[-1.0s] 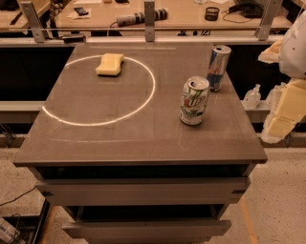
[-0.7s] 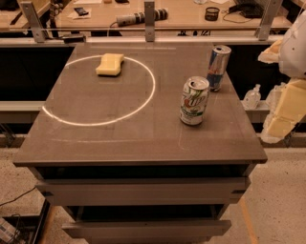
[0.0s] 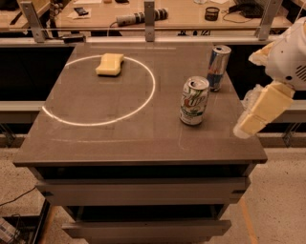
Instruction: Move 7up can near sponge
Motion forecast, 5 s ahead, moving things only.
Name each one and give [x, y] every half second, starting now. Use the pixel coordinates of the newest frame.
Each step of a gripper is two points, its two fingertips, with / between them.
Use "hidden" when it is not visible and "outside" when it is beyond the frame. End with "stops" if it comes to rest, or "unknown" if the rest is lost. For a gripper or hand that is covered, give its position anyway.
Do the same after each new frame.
7up can: [194, 101] [194, 101] [194, 101] [194, 101] [194, 101] [194, 99] [189, 90] [176, 65] [161, 45] [145, 34] [127, 37]
robot gripper with yellow fingers: [239, 133]/[251, 59] [212, 123]/[233, 59] [185, 114]/[215, 59] [182, 115]/[212, 69] [180, 115]/[203, 80] [181, 109]/[195, 87] [177, 97]/[188, 80] [164, 72]/[175, 56] [149, 51]/[161, 36] [131, 38]/[144, 25] [114, 39]/[127, 27]

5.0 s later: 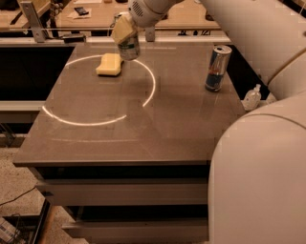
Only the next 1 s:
7up can: [127, 37] [118, 48] [113, 58]
robot gripper with yellow fingers: [114, 39]/[127, 27] [105, 51]/[118, 38] [102, 61]/[114, 49]

